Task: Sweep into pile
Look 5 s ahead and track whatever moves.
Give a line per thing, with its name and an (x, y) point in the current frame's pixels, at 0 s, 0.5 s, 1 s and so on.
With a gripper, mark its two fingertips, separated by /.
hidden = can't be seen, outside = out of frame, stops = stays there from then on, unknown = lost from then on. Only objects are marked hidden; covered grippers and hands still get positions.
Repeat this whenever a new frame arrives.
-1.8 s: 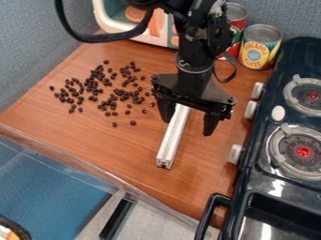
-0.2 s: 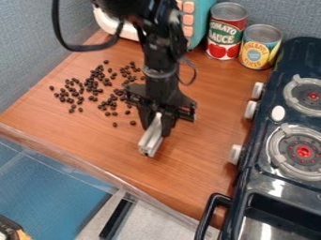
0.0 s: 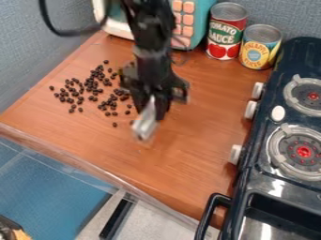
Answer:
silver metal bar: (156, 103) (109, 81) (67, 67) (47, 65) (36, 66) (38, 72) (39, 78) (45, 86) (53, 92) (70, 96) (100, 105)
dark coffee beans: (104, 90) (104, 90) (104, 90) (104, 90) (104, 90) (104, 90) (104, 90) (104, 90) (105, 90) (110, 91) (121, 94)
black robot gripper: (142, 114)/(160, 119) (95, 88)/(111, 93) (52, 71)/(66, 78) (33, 69)/(47, 76) (23, 71)/(36, 78) (25, 77)/(38, 83) (26, 83)/(40, 89) (31, 90)/(45, 98) (39, 97)/(54, 104) (57, 102)/(73, 110) (87, 111)/(104, 119)

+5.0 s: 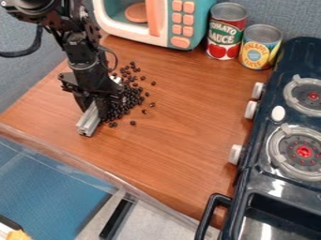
silver metal bar: (100, 105) (125, 111) (147, 120) (160, 118) (135, 65) (92, 58) (67, 60) (69, 71) (79, 71) (98, 71) (122, 73)
dark coffee beans: (121, 94) (134, 100) (149, 105) (161, 109) (161, 109) (161, 109) (161, 109) (161, 109) (162, 109) (163, 109) (167, 111)
black robot gripper: (87, 111)/(104, 119) (110, 117)/(128, 125) (132, 128)/(149, 135) (144, 126)/(161, 132) (117, 71)/(135, 77) (77, 63)/(93, 69) (54, 64)/(69, 70) (57, 75)/(70, 81) (66, 75)/(79, 82) (85, 74)/(99, 82) (109, 77)/(123, 86)

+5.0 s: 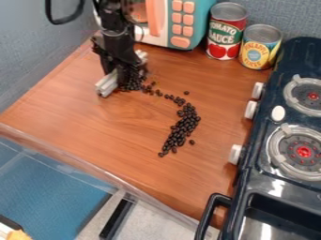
silver metal bar: (122, 73) (140, 85) (157, 92) (169, 85) (179, 72) (146, 66) (135, 73) (145, 85) (157, 94) (165, 103) (172, 112)
dark coffee beans: (167, 111) (172, 115) (177, 117) (180, 118) (180, 118) (180, 118) (180, 118) (180, 118) (181, 118) (185, 122) (190, 125)
black robot gripper: (109, 77)/(123, 86) (126, 87)/(139, 97) (143, 94)/(156, 105) (154, 88)/(167, 99) (162, 76)/(176, 86) (132, 68)/(144, 78) (122, 75)/(134, 85) (133, 87)/(145, 97) (144, 96)/(156, 106) (151, 106)/(164, 115) (159, 115)/(172, 125)

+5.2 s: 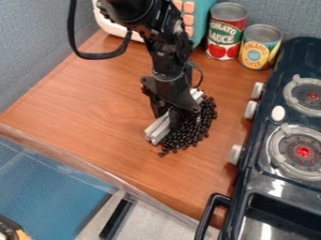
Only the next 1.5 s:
silver metal bar: (175, 116) (157, 84) (149, 68) (156, 74)
black robot gripper: (161, 119)/(175, 128) (143, 89)/(156, 98) (135, 72)/(148, 81) (142, 77)/(155, 86)

